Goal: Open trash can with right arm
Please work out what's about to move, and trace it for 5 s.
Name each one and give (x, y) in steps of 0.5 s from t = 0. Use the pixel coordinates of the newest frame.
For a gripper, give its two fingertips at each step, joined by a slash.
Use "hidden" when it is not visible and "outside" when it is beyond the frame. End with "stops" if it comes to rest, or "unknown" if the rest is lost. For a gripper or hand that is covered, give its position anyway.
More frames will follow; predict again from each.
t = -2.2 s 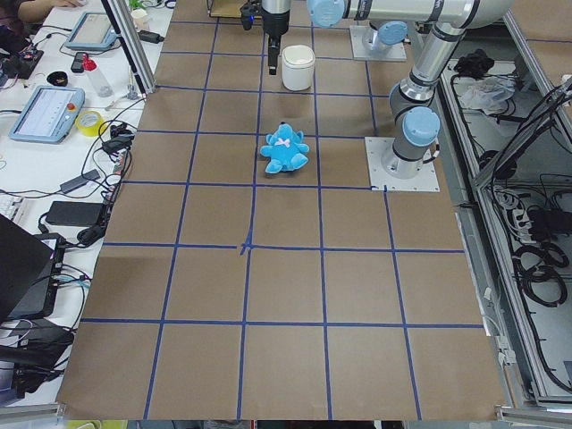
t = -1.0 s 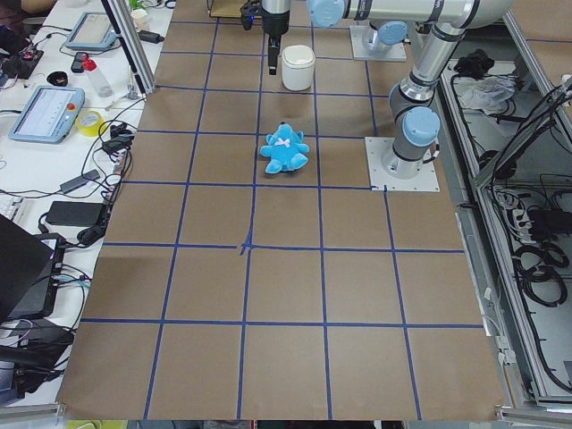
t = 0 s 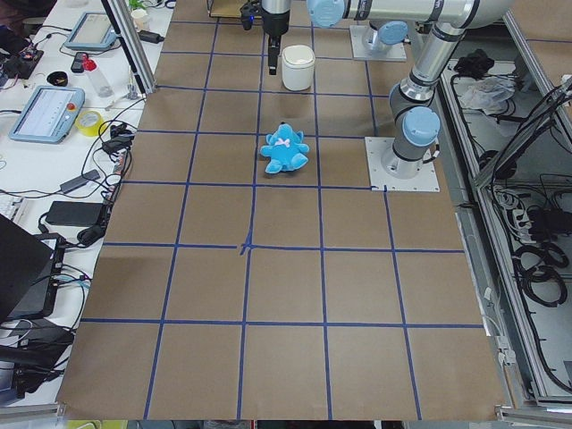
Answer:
right gripper: outside outside (293, 19)/(293, 17) (294, 25)/(294, 23) (295, 36)/(295, 34) (297, 45)/(297, 43) (299, 48)/(299, 46) stops

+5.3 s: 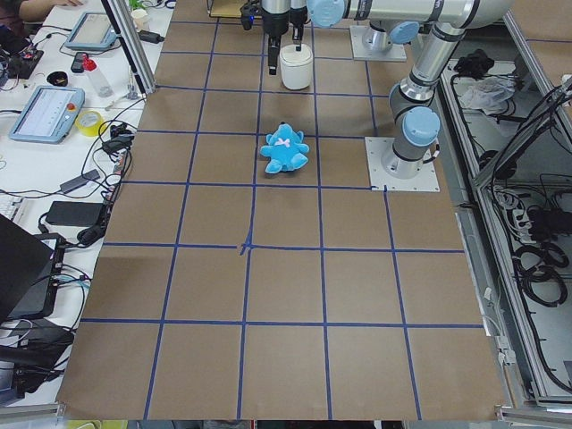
right gripper: (299, 51)/(299, 49) (295, 40)/(295, 38) (292, 30)/(292, 28) outside outside outside outside outside outside outside outside

